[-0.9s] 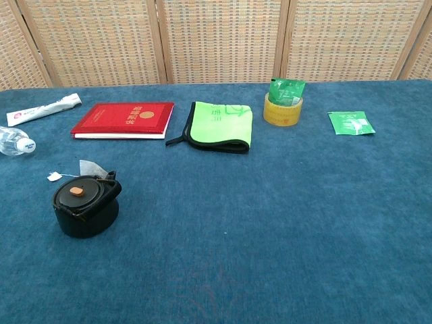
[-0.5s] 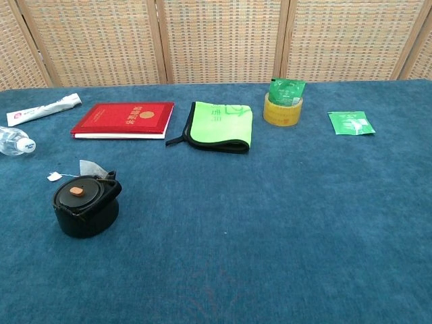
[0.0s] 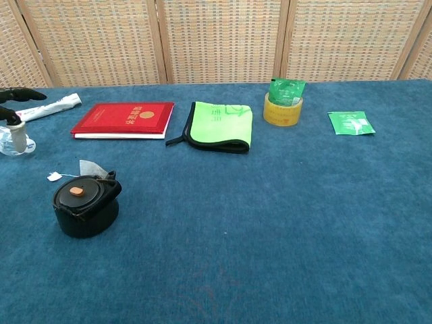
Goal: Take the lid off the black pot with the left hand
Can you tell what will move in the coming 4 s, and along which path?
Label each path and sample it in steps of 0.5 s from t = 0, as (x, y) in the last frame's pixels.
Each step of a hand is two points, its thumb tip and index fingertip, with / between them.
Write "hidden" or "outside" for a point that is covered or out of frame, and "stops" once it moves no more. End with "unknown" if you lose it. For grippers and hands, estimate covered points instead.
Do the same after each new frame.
black pot lid with orange knob: (79, 193) (79, 193) (79, 193) (79, 193) (79, 193) (77, 178) (45, 157) (38, 200) (39, 211)
left robot hand: (0, 166)/(21, 150) (29, 180)/(45, 165) (54, 191)/(67, 176) (68, 195)/(81, 182) (72, 196)/(81, 186) (69, 180)/(76, 171) (36, 158)/(42, 149) (31, 201)/(36, 193) (0, 125)/(24, 90)

